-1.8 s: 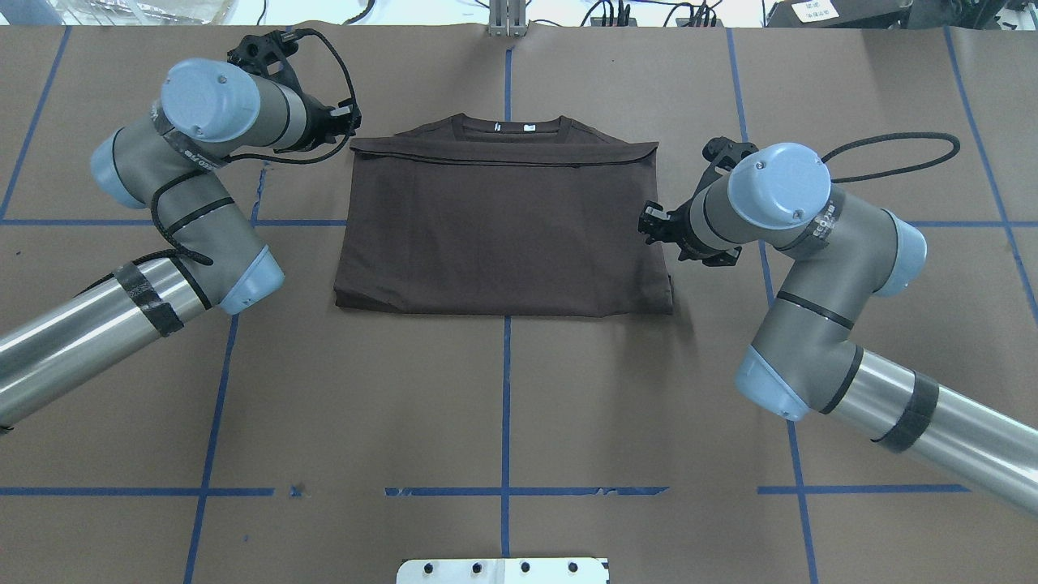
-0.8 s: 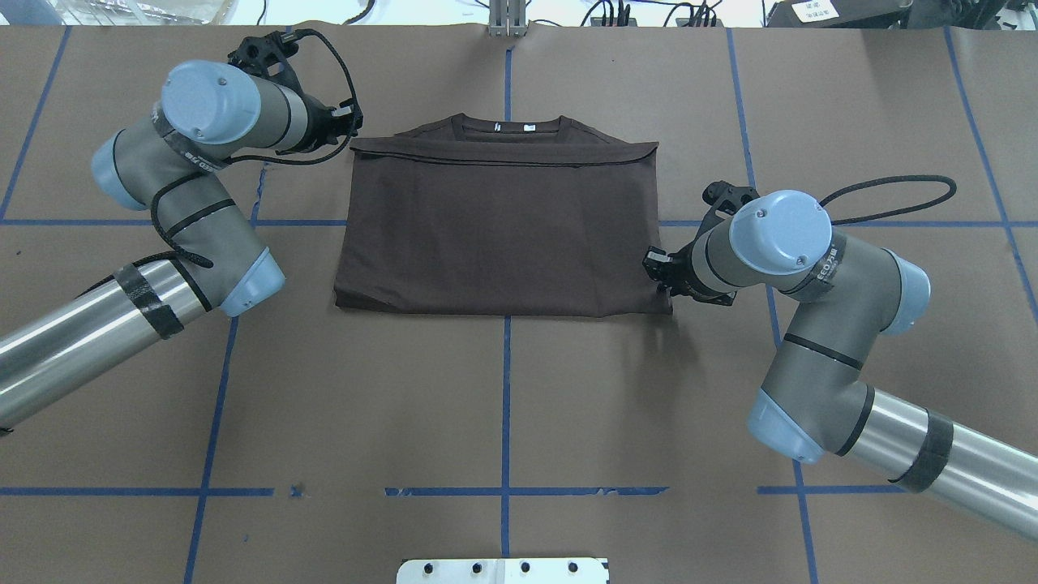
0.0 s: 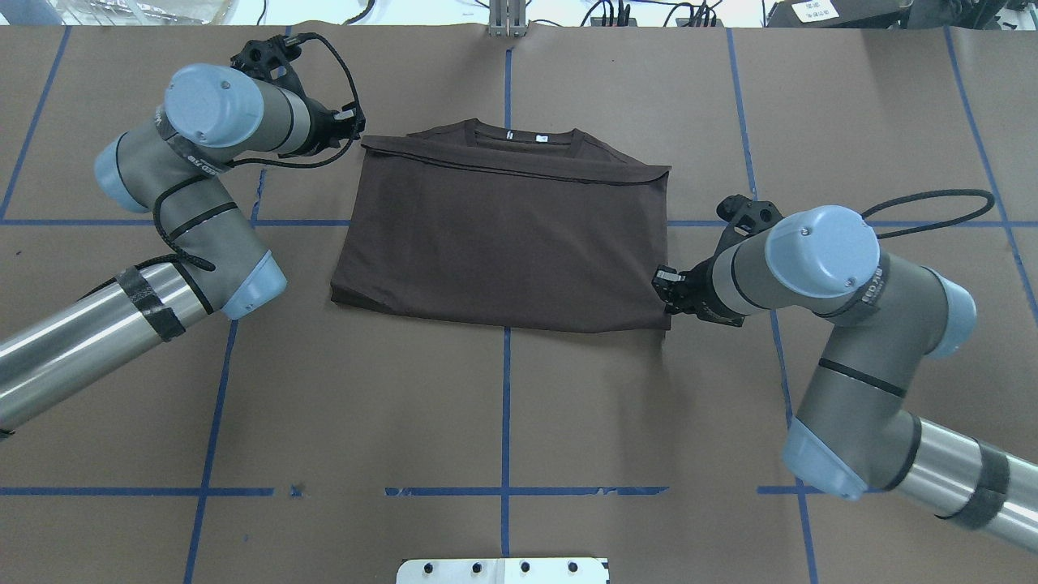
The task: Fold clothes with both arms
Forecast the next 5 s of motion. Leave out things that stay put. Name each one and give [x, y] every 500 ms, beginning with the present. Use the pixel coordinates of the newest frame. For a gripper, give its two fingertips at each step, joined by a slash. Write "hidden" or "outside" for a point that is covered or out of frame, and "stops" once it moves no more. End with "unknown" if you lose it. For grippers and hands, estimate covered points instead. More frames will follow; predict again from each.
dark brown T-shirt: [506, 230] [570, 310] [589, 347] [589, 347] [589, 347] [589, 346] [557, 338] [508, 293] [488, 257] [485, 247] [482, 248]
robot's left gripper: [339, 142]/[357, 134] [346, 147]/[364, 139] [344, 190]/[362, 180] [380, 285]/[396, 272] [388, 325]/[405, 313] [392, 339]/[406, 329] [368, 282]/[369, 282] [360, 168]/[360, 167] [400, 97]/[400, 96] [419, 84]/[421, 83] [369, 120]/[403, 89]
robot's right gripper: [672, 310]/[673, 311] [710, 443]/[711, 444] [682, 543]/[721, 553] [680, 424]/[745, 451] [703, 354]/[764, 385] [705, 350]/[765, 381] [704, 350]/[765, 381] [696, 348]/[755, 380] [678, 344]/[738, 376] [631, 333]/[690, 364] [573, 329]/[631, 354]

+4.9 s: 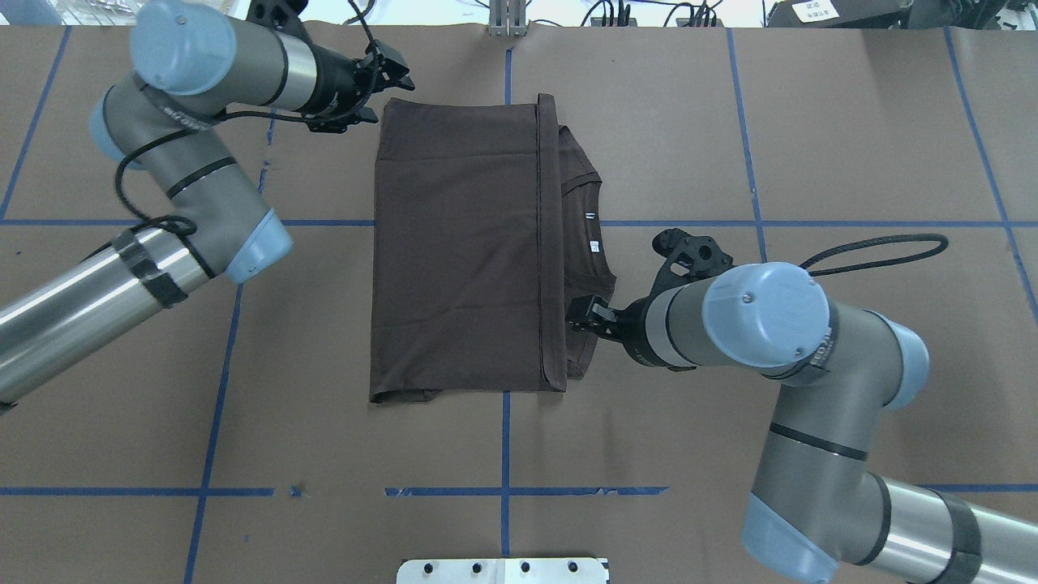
robot's left gripper: [379, 113]/[410, 86] [363, 139]/[403, 102] [363, 143]/[402, 104] [363, 144]/[402, 104] [365, 144]/[403, 103] [366, 145]/[403, 102] [367, 145]/[404, 102] [367, 147]/[404, 104] [363, 152]/[400, 109] stops
robot's right gripper: [580, 327]/[638, 354] [546, 356]/[607, 368] [542, 379]/[604, 373] [548, 389]/[606, 371] [553, 389]/[608, 368] [600, 364]/[653, 339] [607, 357]/[663, 335] [572, 338]/[634, 347] [563, 363]/[604, 389] [556, 355]/[591, 382] [558, 348]/[592, 375]

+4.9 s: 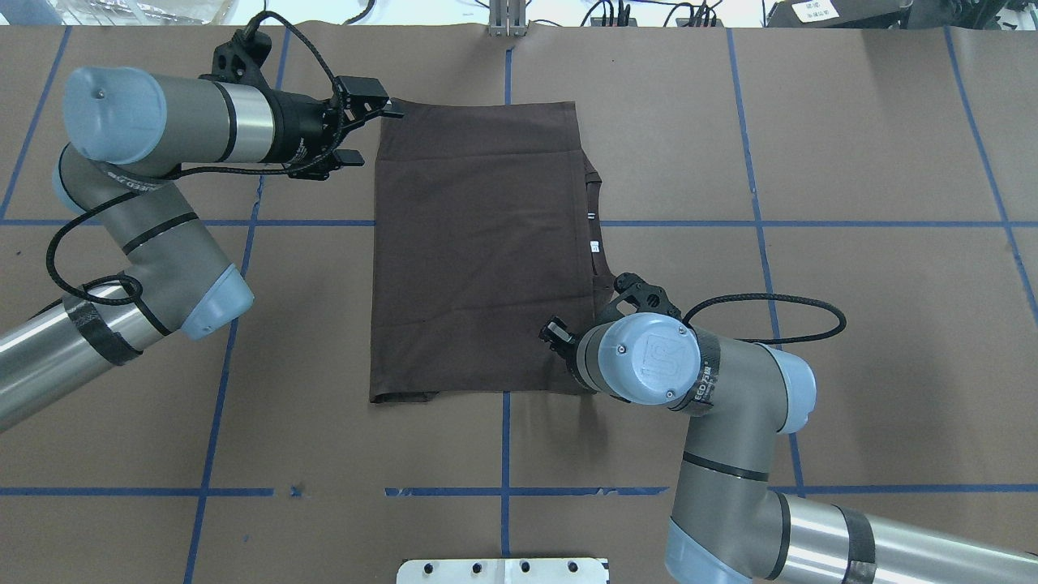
dark brown T-shirt: [483, 248] [483, 248] [483, 248] [482, 249] [483, 252] [485, 254] [487, 255] [487, 255] [487, 257] [489, 259] [497, 279]
robot's left gripper: [364, 155]/[400, 112] [364, 156]/[400, 112] [363, 156]/[400, 112] [362, 159]/[398, 116] [372, 258]/[408, 215] [356, 372]/[402, 335] [358, 402]/[401, 370] [369, 404]/[393, 386] [371, 403]/[385, 392] [378, 402]/[382, 398] [386, 397]/[388, 396]
robot's right gripper: [557, 347]/[592, 375] [558, 355]/[592, 382] [563, 358]/[588, 376] [570, 365]/[572, 367] [564, 362]/[566, 364] [570, 364]/[572, 365] [571, 364]/[573, 365] [570, 363]/[572, 365] [568, 363]/[571, 365] [568, 364]/[570, 366] [581, 369]/[583, 371]

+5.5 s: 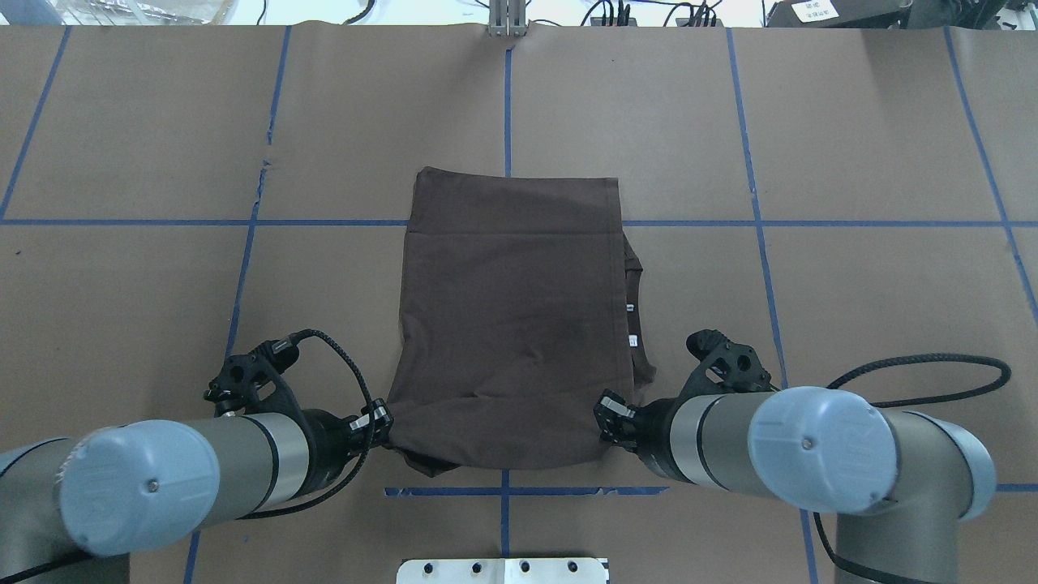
dark brown T-shirt: [514, 321] [519, 306] [524, 290] [524, 282] [523, 276] stops
robot's left gripper: [382, 431]/[384, 430] [386, 414]/[388, 413] [397, 299]/[399, 298] [400, 245]/[403, 244] [402, 159]/[409, 155] [336, 138]/[387, 117] [237, 167]/[296, 169] [8, 106]/[65, 129] outside outside outside
robot's right gripper: [607, 430]/[609, 432] [603, 391]/[605, 393] [600, 286]/[602, 288] [596, 250]/[598, 252] [586, 198]/[600, 210] [587, 148]/[634, 183] [693, 163]/[746, 185] [890, 139]/[952, 144] [1014, 135]/outside outside outside

